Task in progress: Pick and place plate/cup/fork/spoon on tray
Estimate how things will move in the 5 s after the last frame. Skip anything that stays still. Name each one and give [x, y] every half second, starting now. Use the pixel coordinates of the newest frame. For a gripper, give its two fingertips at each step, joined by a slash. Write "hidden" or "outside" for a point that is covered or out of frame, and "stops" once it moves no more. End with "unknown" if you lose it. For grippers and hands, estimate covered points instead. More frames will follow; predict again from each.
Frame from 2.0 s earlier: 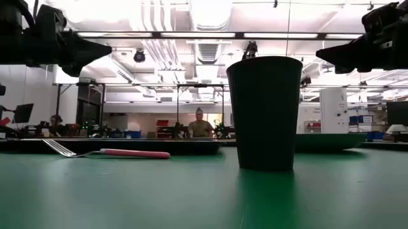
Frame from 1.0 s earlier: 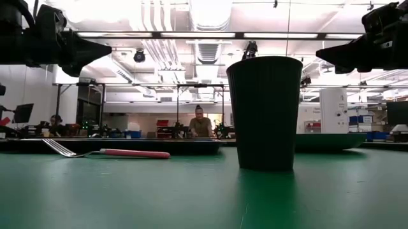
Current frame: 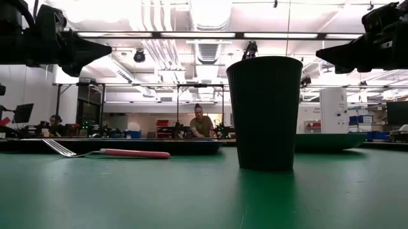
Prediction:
left gripper: [112, 48]/[112, 52] [112, 48]/[112, 52] [110, 43]/[110, 46] [107, 19]/[107, 23] [115, 5]/[115, 10] [152, 0]/[152, 1] [200, 0]/[199, 1] [241, 8]/[239, 11] [251, 32]/[244, 44] [260, 34]/[247, 54] [270, 64]/[250, 76]
right gripper: [316, 52]/[316, 55] [316, 52]/[316, 55] [316, 51]/[316, 54] [320, 39]/[318, 44] [325, 10]/[325, 11] [331, 0]/[331, 0] outside outside outside outside outside

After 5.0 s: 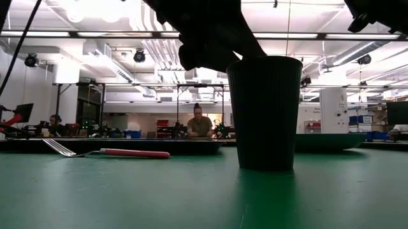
black ribbed cup: [265, 112] [260, 111] [254, 92] [224, 63] [169, 70] [135, 96] [113, 118] [115, 127] stops
left gripper: [270, 64]/[250, 76] [252, 81]/[245, 87] [244, 64]/[240, 69] [214, 41]/[210, 44] [162, 52]/[158, 53] [128, 82]/[124, 82] [106, 106]/[103, 106] [107, 115]/[103, 115] [108, 116]/[100, 116] [114, 102]/[106, 103] [121, 87]/[112, 90]

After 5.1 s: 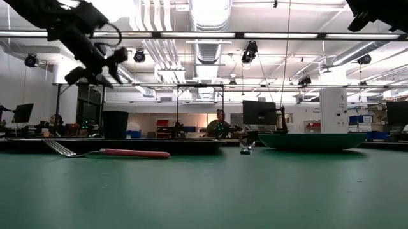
left gripper: [122, 84]/[113, 88] [149, 43]/[144, 50] [171, 34]/[164, 43] [147, 67]/[146, 70] [123, 100]/[127, 97] [113, 142]/[120, 138] [117, 158]/[121, 154] [119, 152]/[123, 150] [143, 99]/[150, 96] [122, 126]/[129, 122] [104, 148]/[114, 144]

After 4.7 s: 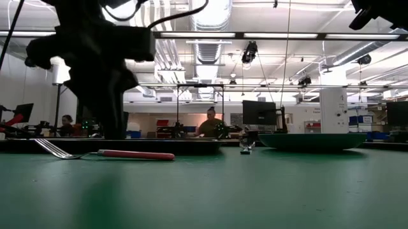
fork with pink handle: [105, 153] [105, 153] [107, 152] [121, 124] [167, 59] [164, 76] [152, 102] [142, 123] [146, 132] [146, 139] [146, 142]
left gripper: [112, 139]/[120, 135] [99, 155]/[110, 151] [99, 158]/[106, 155] [115, 131]/[121, 128] [154, 68]/[159, 65] [155, 82]/[160, 78] [146, 105]/[151, 103] [138, 126]/[143, 123] [143, 133]/[150, 130] [139, 133]/[148, 128] [131, 136]/[137, 131]

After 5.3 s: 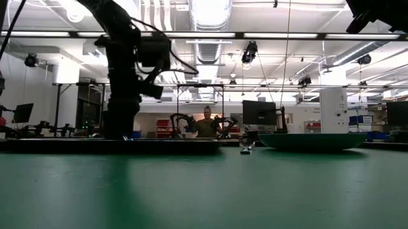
fork with pink handle: [146, 142] [146, 142] [146, 142] [139, 142] [119, 142] [106, 142] [98, 142] [91, 142] [88, 142] stops
left gripper: [125, 141]/[128, 137] [137, 144]/[140, 140] [152, 135]/[155, 132] [154, 138]/[158, 135] [124, 142]/[129, 140] [104, 143]/[111, 141] [90, 142]/[102, 140] [76, 141]/[93, 139] [76, 144]/[95, 142] [85, 141]/[101, 140] [77, 144]/[94, 142]

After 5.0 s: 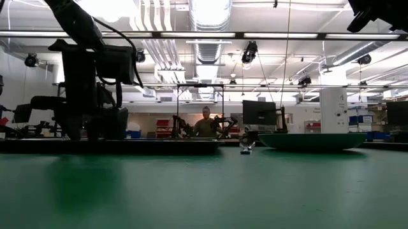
fork with pink handle: [87, 142] [87, 142] [87, 142] [87, 142] [87, 142] [87, 142] [79, 139] [66, 135] [62, 138] [62, 142] [62, 143]
left gripper: [76, 144]/[93, 142] [99, 134]/[107, 134] [84, 134]/[98, 134] [72, 140]/[94, 139] [76, 144]/[96, 143] [81, 144]/[92, 143] [77, 141]/[82, 140] [64, 138]/[69, 137] [60, 141]/[65, 140] [57, 137]/[71, 138] [91, 120]/[98, 120]

